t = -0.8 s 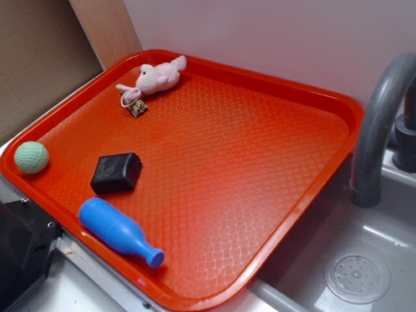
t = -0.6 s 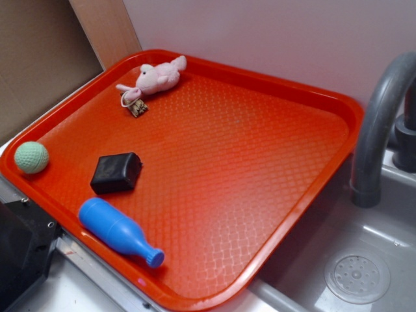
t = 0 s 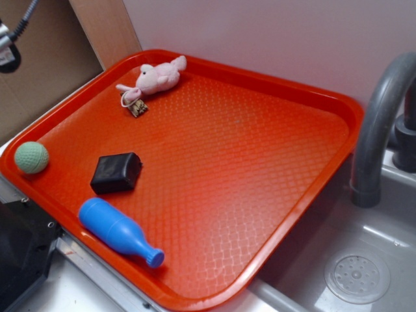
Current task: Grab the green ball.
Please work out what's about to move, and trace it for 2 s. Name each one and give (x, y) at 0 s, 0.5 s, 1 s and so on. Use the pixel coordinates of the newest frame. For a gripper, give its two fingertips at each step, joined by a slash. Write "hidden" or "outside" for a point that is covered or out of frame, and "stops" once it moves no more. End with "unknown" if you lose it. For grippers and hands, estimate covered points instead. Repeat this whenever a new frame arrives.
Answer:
green ball: (31, 157) (32, 154) (38, 135) (43, 116) (48, 97)
robot gripper: (10, 66)/(0, 62) (21, 120)/(3, 108) (31, 114)/(16, 102) (41, 107)/(29, 96) (51, 101)/(43, 90)

